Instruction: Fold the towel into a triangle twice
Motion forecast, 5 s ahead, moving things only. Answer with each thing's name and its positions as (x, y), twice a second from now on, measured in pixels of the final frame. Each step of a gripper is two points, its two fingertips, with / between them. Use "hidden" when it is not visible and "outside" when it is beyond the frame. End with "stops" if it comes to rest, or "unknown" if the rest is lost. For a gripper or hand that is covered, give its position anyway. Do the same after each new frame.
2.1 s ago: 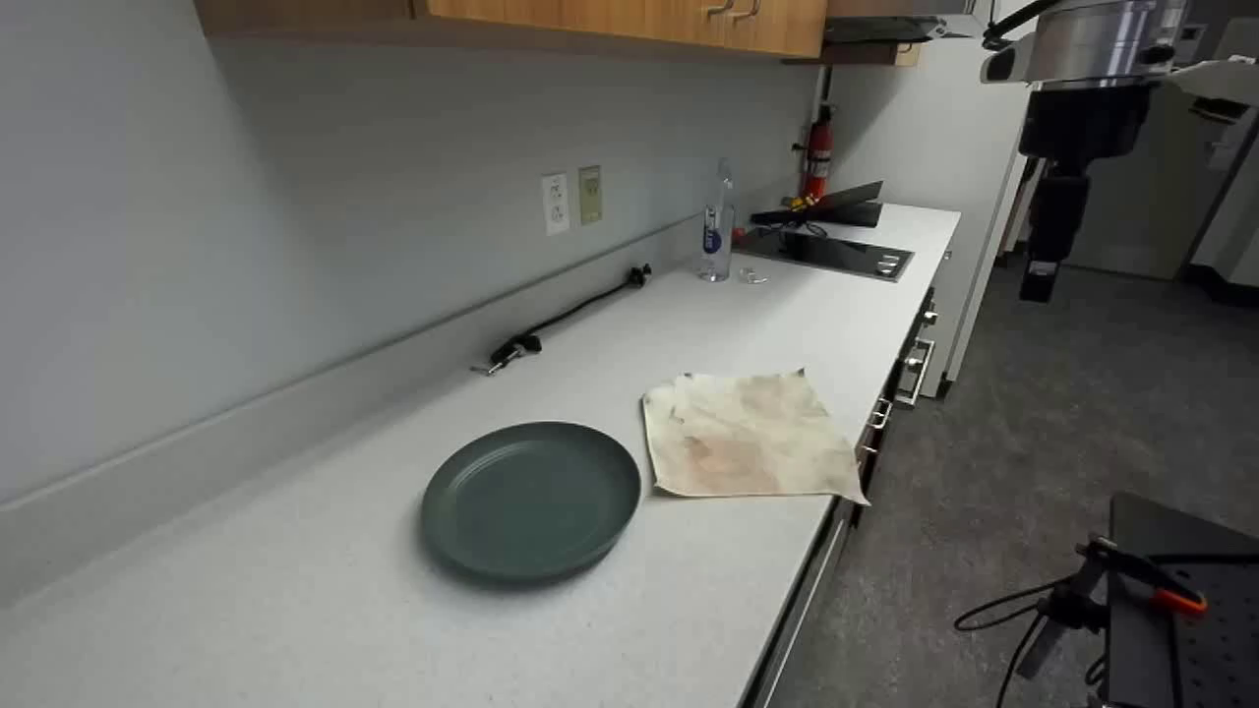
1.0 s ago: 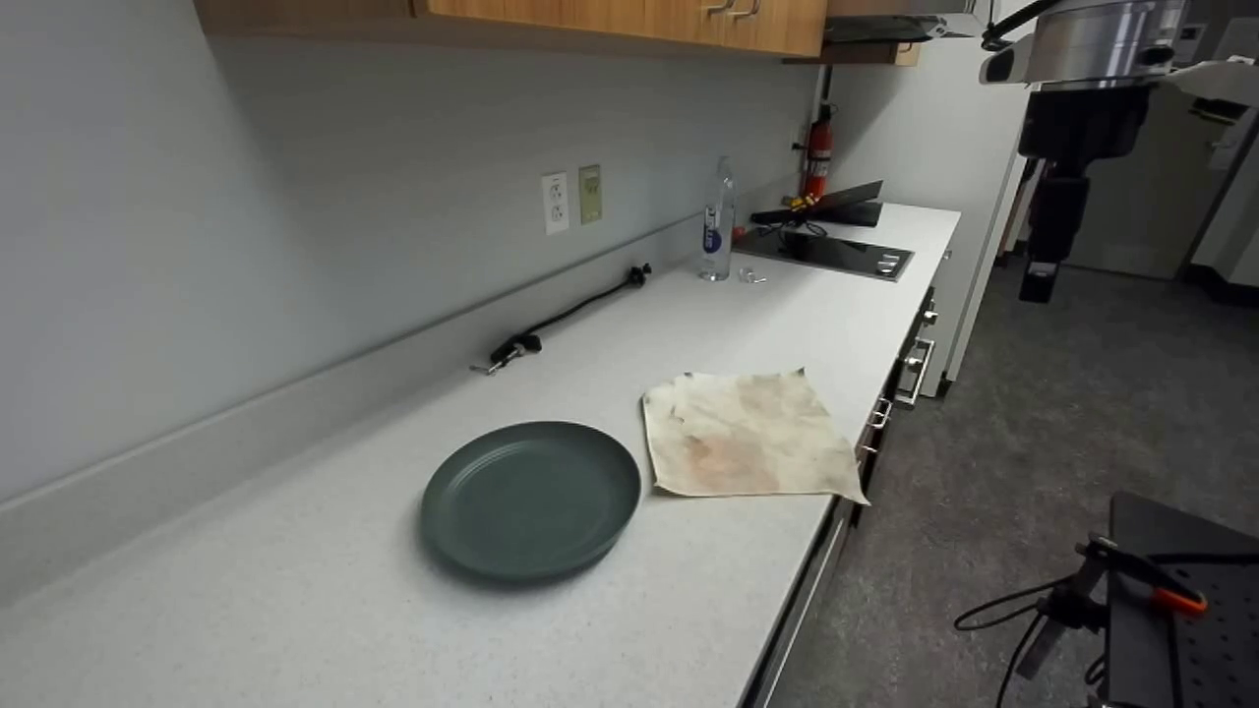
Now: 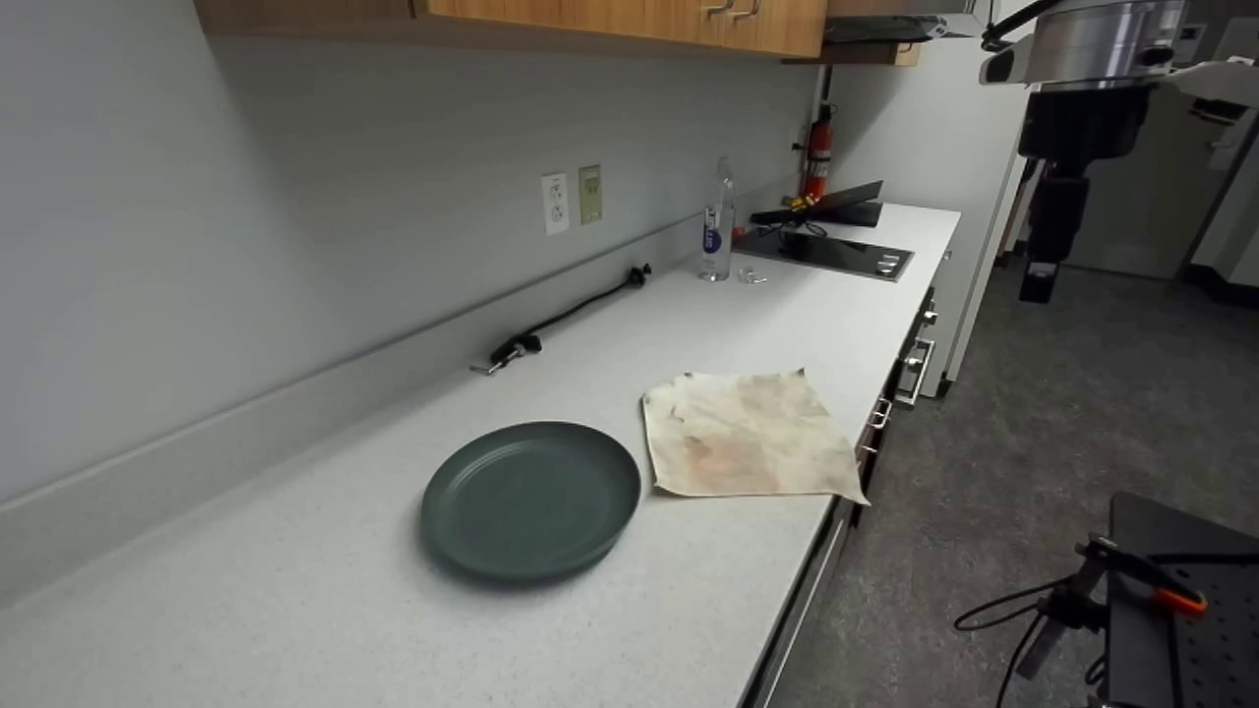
gripper: (1039, 269)/(1034, 297) (1038, 270)/(1033, 297) (1021, 265)/(1008, 291) (1006, 266)/(991, 292) (956, 280)/(934, 305) (948, 298)/(923, 320) (930, 318)/(900, 340) (882, 332)/(845, 350) (855, 342)/(818, 359) (854, 349)/(817, 366) (855, 361)/(818, 378)

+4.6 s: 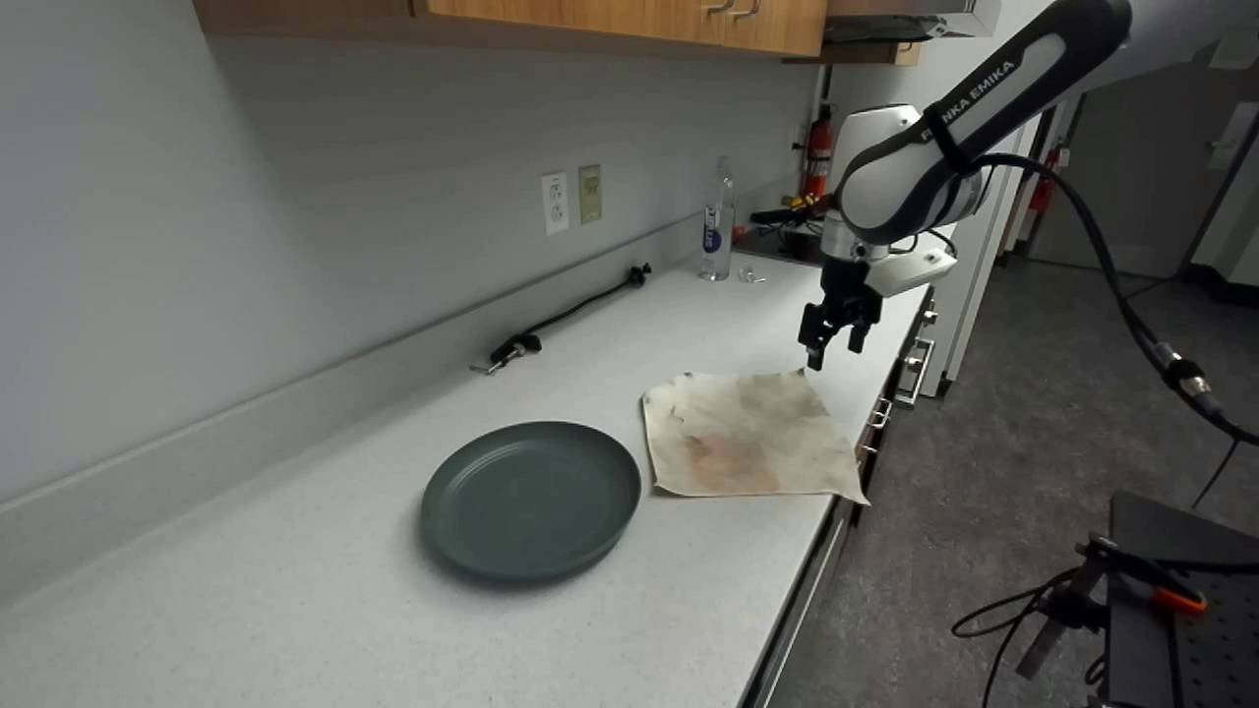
stained cream towel: (748, 437) (748, 437) (748, 437) (748, 437) (748, 437) (751, 434) (757, 424) (756, 415) (756, 406) (754, 408) (747, 419)
gripper: (854, 351)/(817, 368) (853, 362)/(816, 378) (832, 356)/(796, 373) (827, 362)/(794, 382) (816, 361)/(784, 381) (809, 370)/(784, 385) (802, 373)/(796, 376) (783, 344)/(782, 344) (756, 314)/(756, 315) (741, 332)/(741, 332) (717, 362)/(717, 362)

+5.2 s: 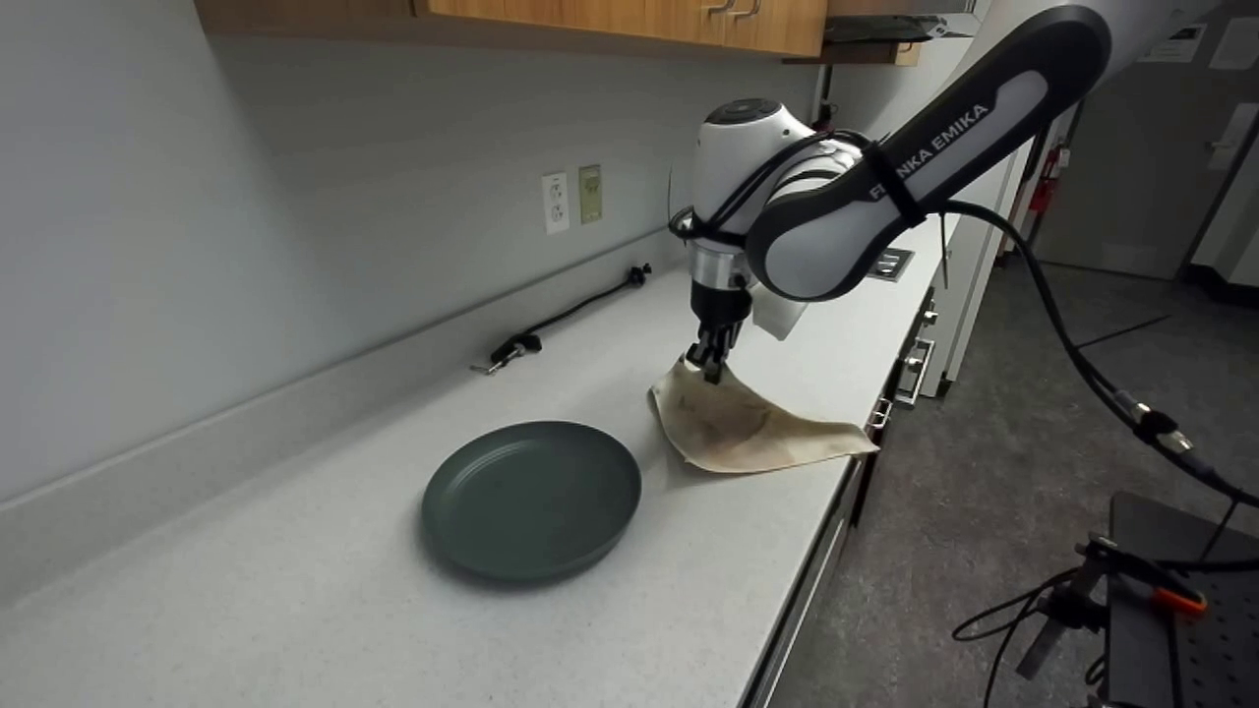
gripper: (713, 378)/(712, 379) (713, 419)/(712, 419) (710, 431)/(710, 432) (696, 429)/(695, 430) (700, 432)/(692, 445) (719, 405)/(696, 437) (773, 382)/(749, 417) (836, 390)/(812, 424) (867, 402)/(843, 435) (872, 408)/(848, 440) (876, 423)/(852, 455)

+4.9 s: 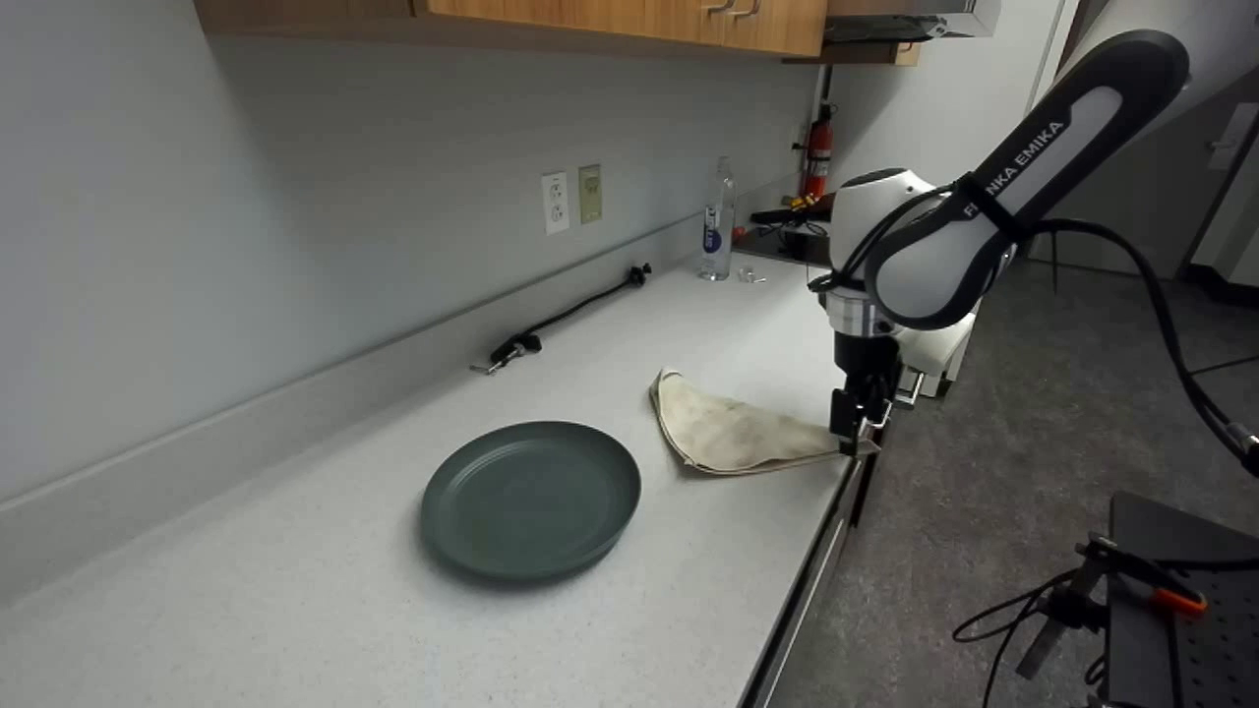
stained cream towel: (746, 431) (746, 431) (746, 431) (746, 431) (749, 431) (776, 429) (803, 427) (777, 423) (757, 423) (751, 424) (746, 427)
gripper: (874, 420)/(850, 452) (879, 435)/(859, 463) (878, 449)/(867, 464) (875, 455)/(874, 456) (885, 447)/(884, 447) (935, 421)/(934, 422) (920, 371)/(920, 372) (836, 327)/(835, 327) (774, 340)/(773, 340) (733, 361)/(733, 362) (722, 360)/(719, 363)

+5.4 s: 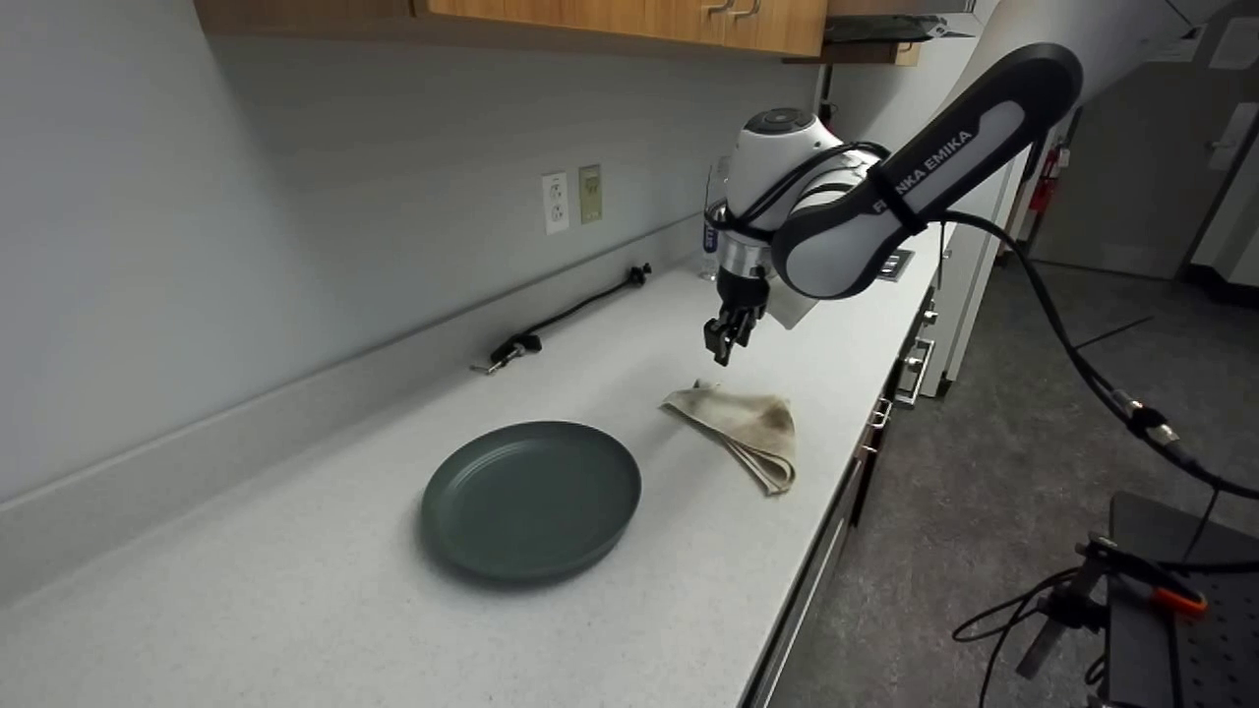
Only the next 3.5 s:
gripper: (740, 344)/(722, 361) (769, 330)/(736, 361) (809, 311)/(773, 340) (816, 290)/(780, 317) (830, 286)/(795, 313) (844, 291)/(810, 318) stops

